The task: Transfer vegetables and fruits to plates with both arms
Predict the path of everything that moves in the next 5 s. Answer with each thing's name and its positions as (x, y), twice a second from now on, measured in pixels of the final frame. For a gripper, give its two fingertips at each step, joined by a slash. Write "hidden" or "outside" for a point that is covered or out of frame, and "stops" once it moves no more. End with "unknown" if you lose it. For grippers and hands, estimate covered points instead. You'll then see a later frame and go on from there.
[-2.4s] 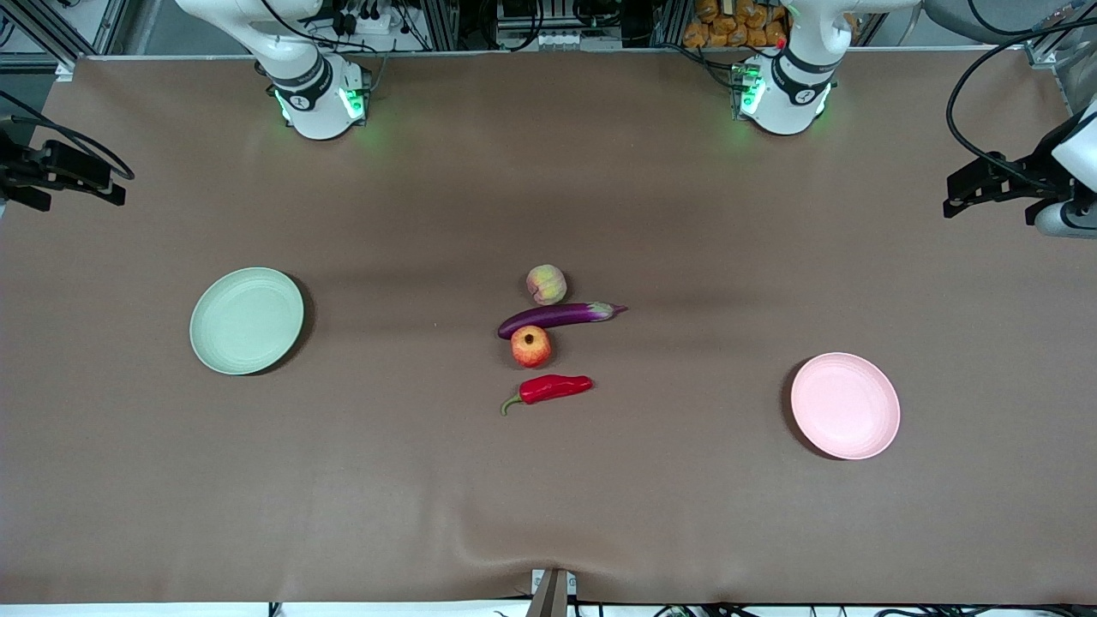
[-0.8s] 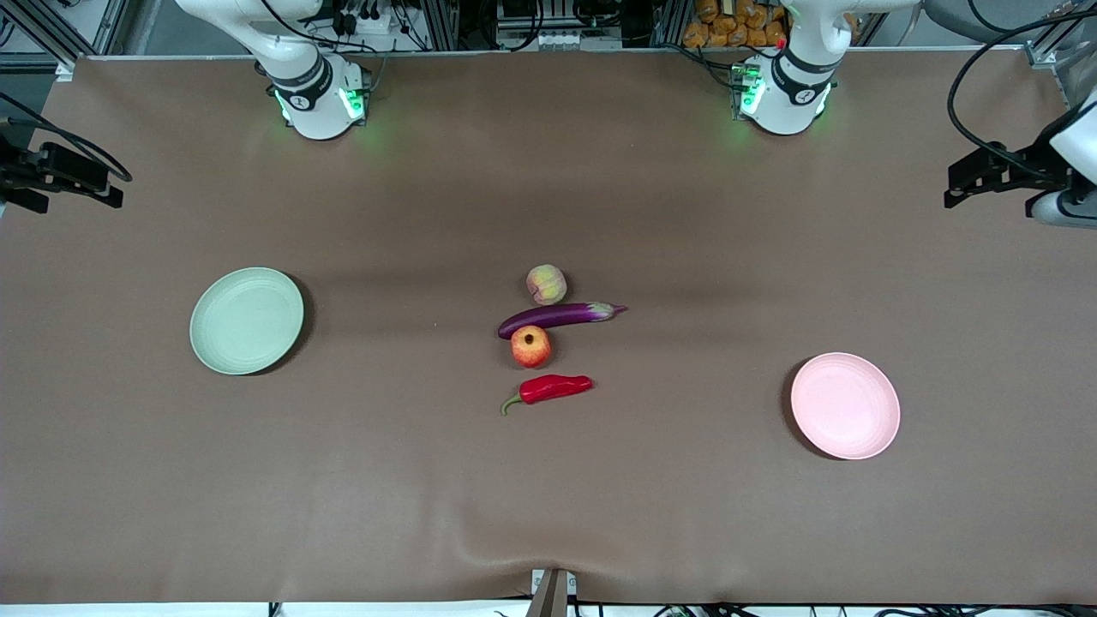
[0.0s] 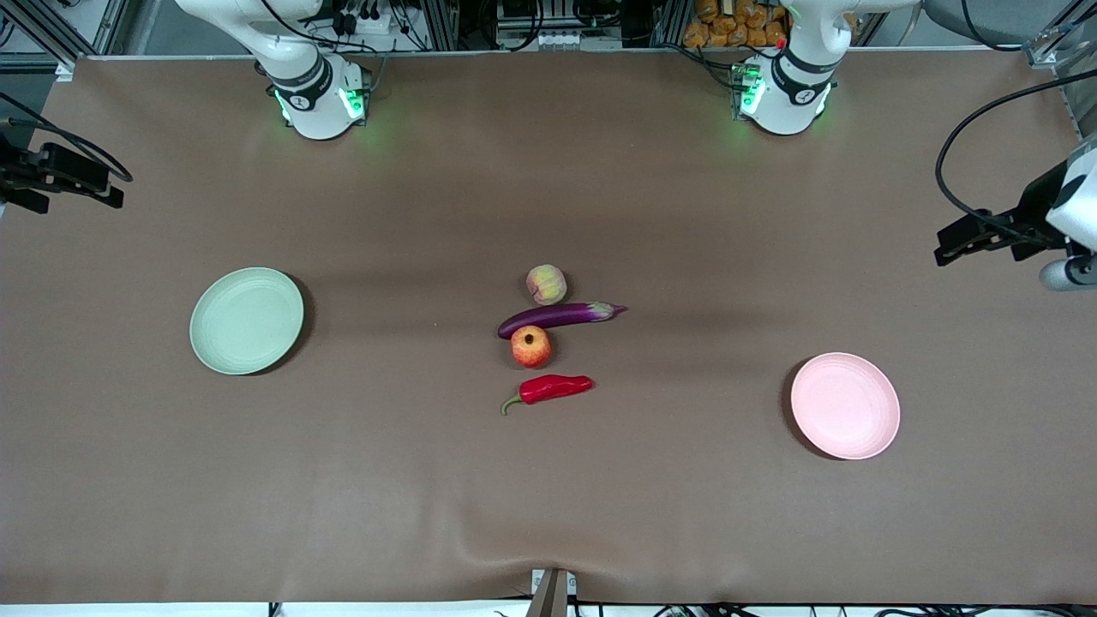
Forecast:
robot's left gripper: (939, 261)/(1009, 255) (905, 291)/(970, 280) (891, 329)/(949, 310) (781, 361)/(823, 328) (765, 378)/(806, 345) (728, 375)/(771, 344) (718, 366)/(762, 339) (658, 353)/(697, 321) (620, 340)/(657, 309) (592, 331)/(625, 303) (594, 333)/(620, 300)

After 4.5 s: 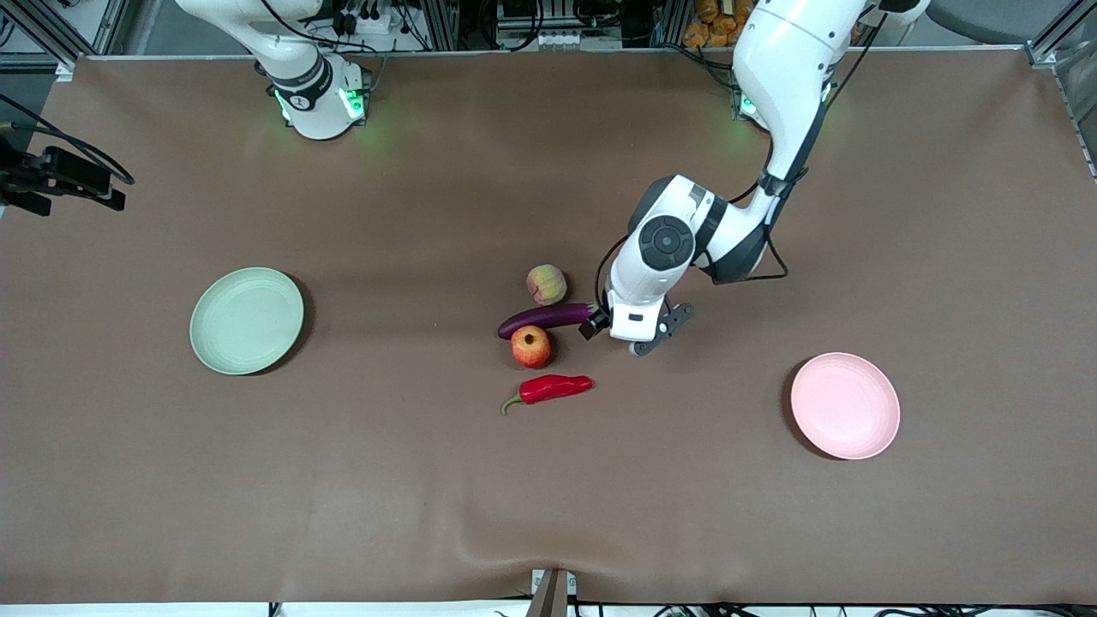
purple eggplant: (559, 317) (559, 317) (559, 317) (558, 316) (555, 308) (553, 300) (568, 302) (631, 309) (737, 322) (814, 345) (837, 383)
yellow-pink peach: (547, 284) (547, 284) (547, 284) (546, 284) (546, 272) (547, 257) stops
robot's left gripper: (591, 331)/(625, 303) (594, 333)/(620, 300) (591, 331)/(612, 294) (579, 327)/(599, 291) (574, 319)/(586, 298) (575, 319)/(583, 305) (588, 323)/(597, 308) (646, 331)/(658, 317) (765, 361)/(782, 351) (834, 383)/(853, 379) (839, 412)/(858, 416)
robot's right gripper: (52, 208)/(121, 203) (45, 208)/(114, 203) (35, 207)/(104, 204) (28, 214)/(98, 211) (28, 215)/(98, 211) (28, 215)/(98, 211) (31, 216)/(100, 213) (37, 223)/(105, 221) (131, 261)/(189, 257) (286, 284)/(335, 296) (429, 322)/(478, 334)

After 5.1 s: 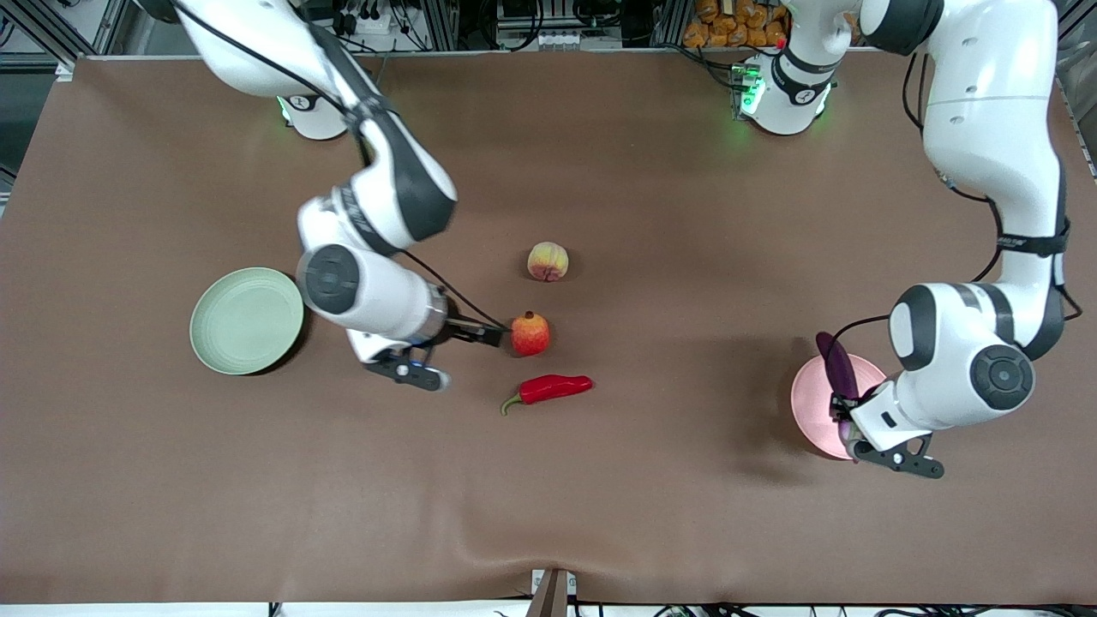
purple eggplant: (842, 391) (840, 399) (860, 406) stops
red pomegranate: (531, 334) (531, 334) (531, 334) (531, 334) (521, 333) (499, 331) (360, 298) (220, 274) (189, 287) (221, 297) (230, 293)
robot's left gripper: (836, 418)/(855, 423) (832, 429)/(850, 435) (848, 439)/(869, 442) (840, 450)/(885, 456) (841, 451)/(889, 457) (834, 459)/(883, 463) (762, 446)/(808, 436) (643, 408)/(681, 380) (600, 407)/(627, 370) (554, 407)/(565, 366) (562, 416)/(563, 373)
robot's right gripper: (444, 326)/(492, 339) (484, 340)/(528, 351) (493, 336)/(535, 349) (501, 330)/(541, 347) (509, 326)/(544, 343) (480, 320)/(517, 337) (331, 300)/(378, 312) (184, 266)/(230, 271) (169, 293)/(209, 294) (202, 300)/(239, 302) (204, 297)/(245, 299)

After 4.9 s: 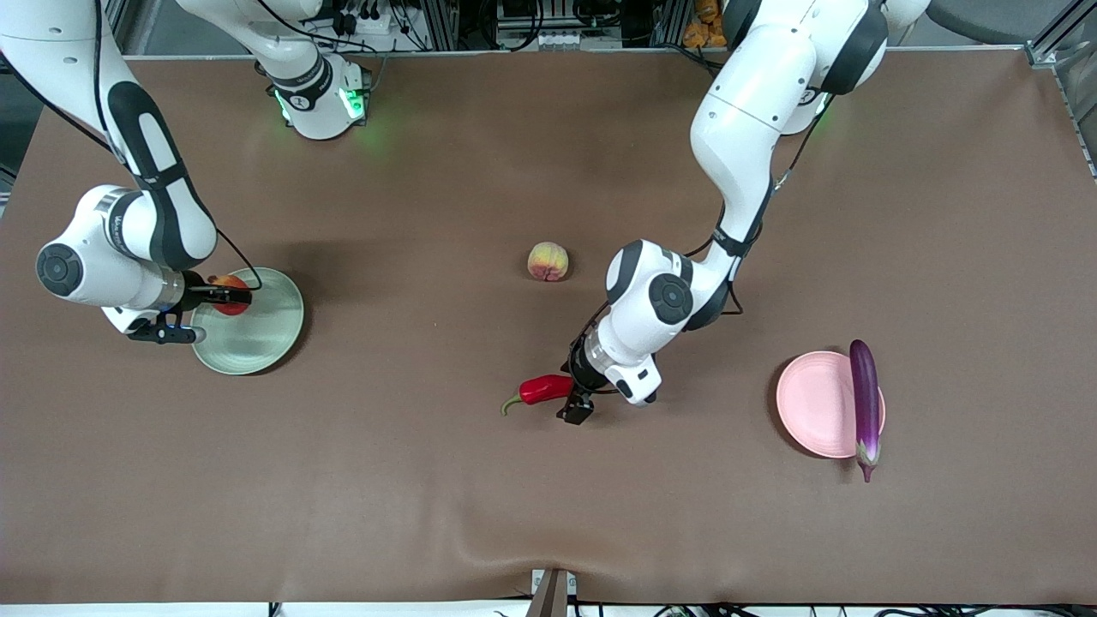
yellow-pink peach: (548, 262) (548, 262) (548, 262) (548, 262) (548, 262) (548, 262) (548, 262) (548, 262) (548, 262) (548, 262) (523, 274)
red chili pepper: (550, 391) (550, 391) (550, 391) (548, 396) (548, 400) (575, 406) (647, 414) (737, 417) (785, 404) (820, 395) (819, 399)
robot's left gripper: (560, 415)/(563, 372) (554, 413)/(553, 370) (555, 416)/(553, 373) (548, 407)/(548, 386) (544, 407)/(546, 393) (573, 413)/(578, 399) (638, 418)/(649, 407) (736, 420)/(751, 413) (781, 394)/(796, 391) (822, 395)/(840, 397) (818, 392)/(838, 397)
robot's right gripper: (207, 297)/(245, 299) (183, 301)/(226, 299) (183, 302)/(229, 304) (215, 301)/(262, 312) (249, 289)/(293, 305) (345, 280)/(390, 298) (458, 270)/(504, 285) (511, 249)/(555, 260) (522, 257)/(564, 269) (529, 262)/(562, 270) (513, 265)/(547, 275)

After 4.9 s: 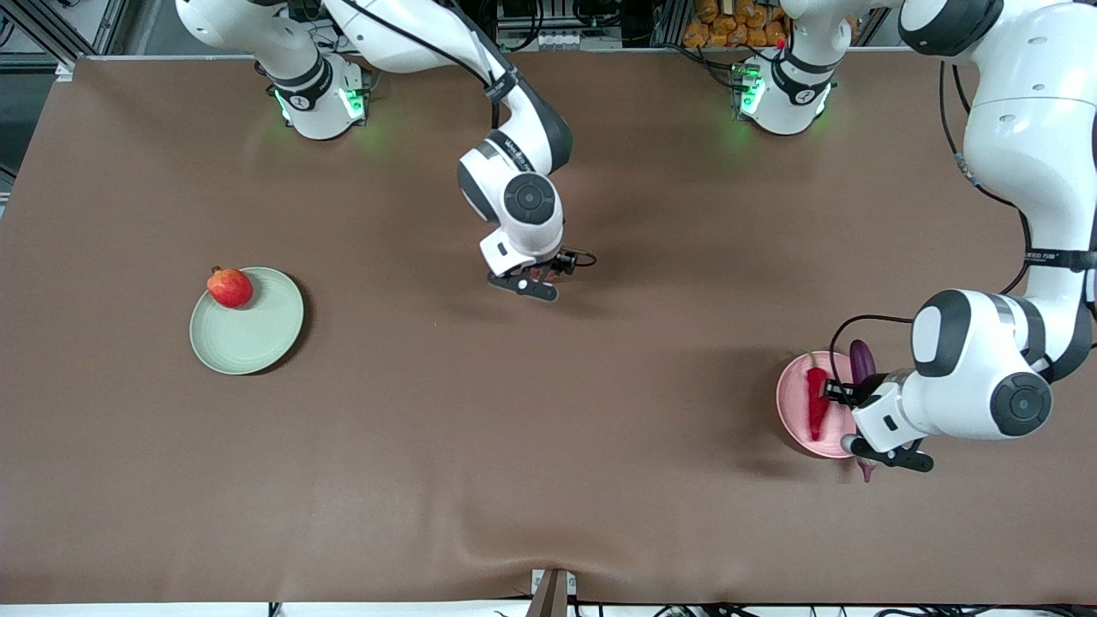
yellow-pink peach: (545, 262) (451, 312) (301, 340) (255, 333) stops
robot's left gripper: (822, 394)/(843, 399) (811, 390)/(839, 398) (805, 391)/(851, 403) (821, 383)/(874, 393) (806, 306)/(867, 317) (821, 265)/(892, 275) (848, 255)/(923, 265) (908, 225)/(985, 231) (941, 226)/(1018, 228) (945, 227)/(1016, 228) (920, 226)/(992, 229)
robot's right gripper: (523, 261)/(556, 271) (427, 312)/(465, 321) (269, 354)/(306, 356) (230, 342)/(264, 341) (225, 337)/(264, 335) (152, 369)/(204, 361) (58, 325)/(122, 312) outside/(64, 209) (35, 190)/(109, 181) (20, 188)/(95, 181) (35, 195)/(113, 185)

